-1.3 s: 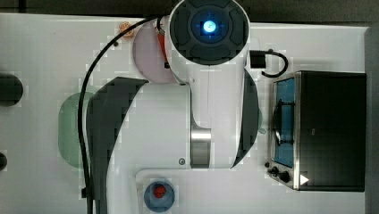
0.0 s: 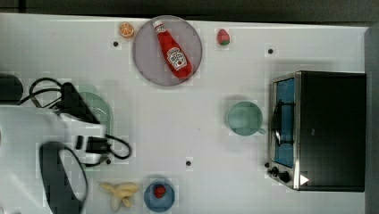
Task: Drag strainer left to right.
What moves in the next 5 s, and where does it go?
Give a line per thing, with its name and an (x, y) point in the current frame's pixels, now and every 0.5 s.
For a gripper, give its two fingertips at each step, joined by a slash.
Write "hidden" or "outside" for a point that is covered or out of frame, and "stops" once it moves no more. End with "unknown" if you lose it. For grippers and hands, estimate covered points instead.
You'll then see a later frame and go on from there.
green oval strainer: (86, 129) (86, 129) (86, 129) (86, 129) (89, 127) (90, 128) (103, 129) (134, 128) (158, 127) (171, 127) (175, 126)
gripper: (102, 146)/(81, 117) (69, 154)/(59, 124) (67, 145)/(65, 118) (100, 142)/(100, 118) (108, 139)/(110, 115) (101, 145)/(101, 122) (119, 141)/(121, 117) (147, 132)/(149, 109) (176, 136)/(179, 112) (186, 135)/(188, 112) (194, 132)/(192, 108)

